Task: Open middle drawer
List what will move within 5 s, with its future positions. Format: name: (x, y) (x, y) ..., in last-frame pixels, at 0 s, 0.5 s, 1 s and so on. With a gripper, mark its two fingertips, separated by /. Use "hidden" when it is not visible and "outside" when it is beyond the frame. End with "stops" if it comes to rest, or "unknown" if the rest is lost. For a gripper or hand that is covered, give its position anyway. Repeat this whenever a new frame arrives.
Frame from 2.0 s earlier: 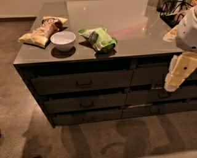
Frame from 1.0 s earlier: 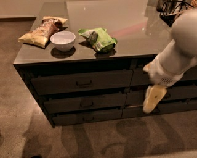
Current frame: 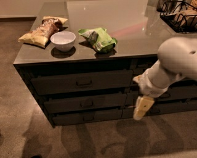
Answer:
robot gripper: (133, 79)/(137, 118) (115, 95)/(118, 132) (109, 96)/(112, 133) (107, 95)/(109, 131) (107, 94)/(108, 127) (106, 92)/(107, 124) (105, 92)/(105, 123) (102, 94)/(102, 123) (101, 95)/(102, 122) (101, 94)/(101, 118) (101, 94)/(101, 109)

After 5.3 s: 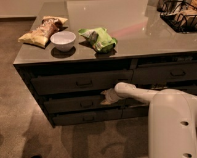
dark gray drawer: (85, 103) (85, 104) (85, 106) (85, 106) (85, 105) (85, 105) (85, 105) (85, 107) (86, 109) stops
robot gripper: (101, 93)/(101, 104) (101, 94)/(101, 103) (100, 98)/(100, 106) (100, 99)/(100, 107) (100, 97)/(100, 106) (102, 93)/(102, 113) (101, 93)/(102, 114) (102, 98)/(102, 109) (103, 104)/(104, 111) (104, 106)/(106, 116) (105, 101)/(107, 118)

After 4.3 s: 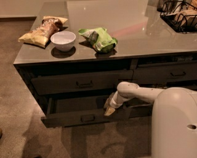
robot gripper: (104, 108)/(105, 115) (105, 103)/(106, 117) (105, 98)/(107, 119) (106, 97)/(108, 120) (107, 103)/(109, 120) (109, 109)/(109, 119) (109, 111)/(110, 119) (109, 111)/(109, 121) (108, 107)/(109, 123) (107, 102)/(110, 124) (106, 100)/(109, 121)

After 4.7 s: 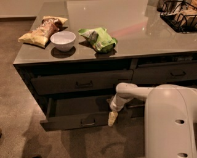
dark gray drawer: (86, 112) (86, 112) (86, 111) (86, 111) (86, 111) (86, 112) (86, 113) (86, 114) (86, 120) stops
robot gripper: (107, 100)/(110, 125) (106, 101)/(109, 119) (105, 101)/(107, 113) (105, 102)/(107, 109) (107, 104)/(108, 108) (109, 106)/(110, 108) (110, 108)/(110, 110) (110, 110)/(111, 112) (109, 116)/(110, 118) (108, 120)/(109, 122) (107, 123)/(108, 125)

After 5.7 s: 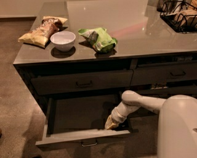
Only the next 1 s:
robot gripper: (105, 127)/(106, 129) (106, 123)/(107, 125) (107, 115)/(108, 117)

